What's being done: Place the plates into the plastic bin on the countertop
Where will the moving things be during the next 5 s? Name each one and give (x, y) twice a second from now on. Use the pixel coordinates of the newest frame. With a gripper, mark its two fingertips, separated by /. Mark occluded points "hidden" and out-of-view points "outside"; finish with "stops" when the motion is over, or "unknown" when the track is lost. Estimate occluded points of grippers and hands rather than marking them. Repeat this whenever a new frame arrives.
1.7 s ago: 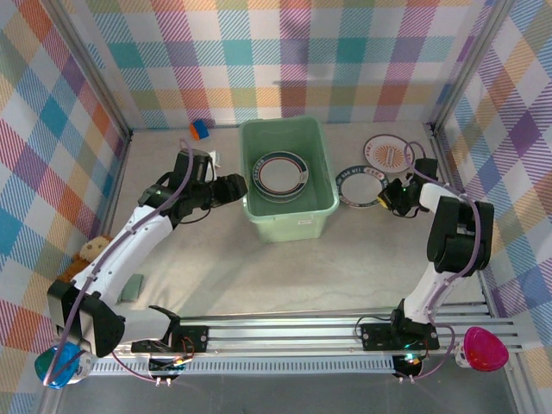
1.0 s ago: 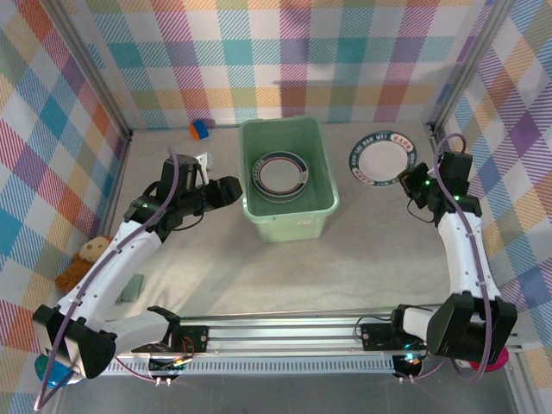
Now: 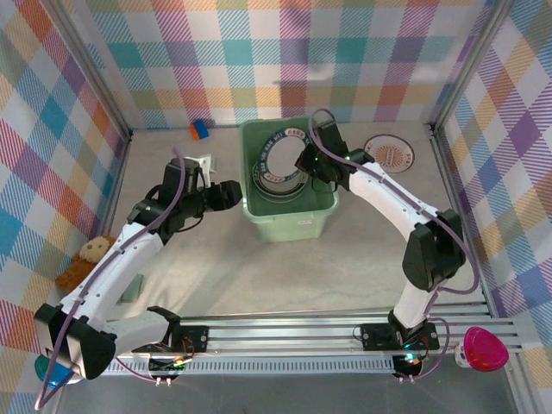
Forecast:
white plate with dark green lettered rim: (286, 155) (283, 162) (280, 170) (279, 173) stops
robot's left gripper: (222, 192)/(239, 189) (219, 183)/(235, 179) (217, 183)/(233, 178) (214, 181)/(230, 177) (213, 181)/(229, 176) (211, 181)/(227, 177) (211, 187)/(226, 182) (224, 191)/(240, 187) (223, 192)/(240, 188) (232, 188)/(249, 186) (234, 185)/(251, 183)
robot's right gripper: (304, 162)/(305, 163) (296, 166)/(296, 166) (292, 175)/(293, 175) (289, 178)/(289, 179) (283, 175)/(292, 193) (280, 169)/(295, 194) (280, 161)/(298, 185) (371, 140)/(382, 159) (386, 176)/(392, 193) (390, 166)/(394, 181) (390, 160)/(393, 174)

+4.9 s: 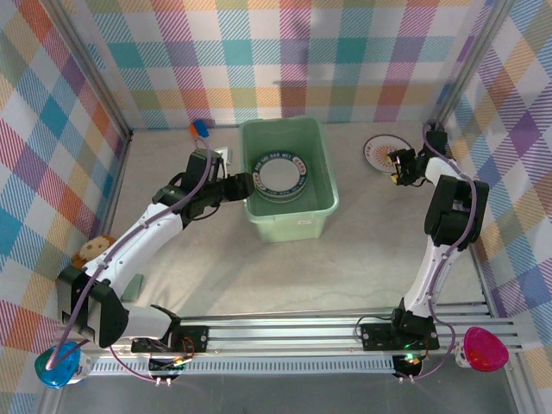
white plate with orange sunburst: (389, 154) (389, 154) (389, 154) (389, 154) (387, 152) (386, 156) (392, 151) (364, 119) (304, 145) (287, 157) (283, 161)
robot's left gripper: (234, 185)/(251, 182) (234, 184)/(251, 181) (234, 182)/(252, 180) (236, 183)/(253, 180) (236, 183)/(253, 180) (234, 182)/(252, 179) (231, 186)/(248, 182) (224, 185)/(241, 181) (216, 185)/(234, 181) stops
robot's right gripper: (389, 160)/(393, 174) (390, 161)/(394, 175) (390, 164)/(393, 177) (391, 168)/(393, 176) (392, 169)/(393, 171) (393, 172)/(393, 172) (400, 170)/(400, 170) (389, 142)/(389, 142) (318, 159)/(318, 159) (302, 169)/(302, 170) (293, 173)/(293, 173)

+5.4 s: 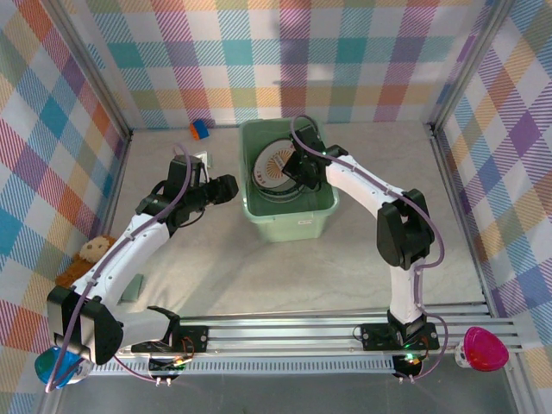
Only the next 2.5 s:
robot's left gripper: (216, 188)/(233, 184) (214, 189)/(231, 184) (211, 188)/(228, 184) (198, 186)/(216, 182) (166, 207)/(198, 201) (174, 209)/(204, 207)
robot's right gripper: (292, 175)/(293, 175) (289, 179)/(294, 182) (276, 173)/(301, 187) (285, 149)/(315, 154) (380, 209)/(410, 216) (367, 203)/(395, 205)

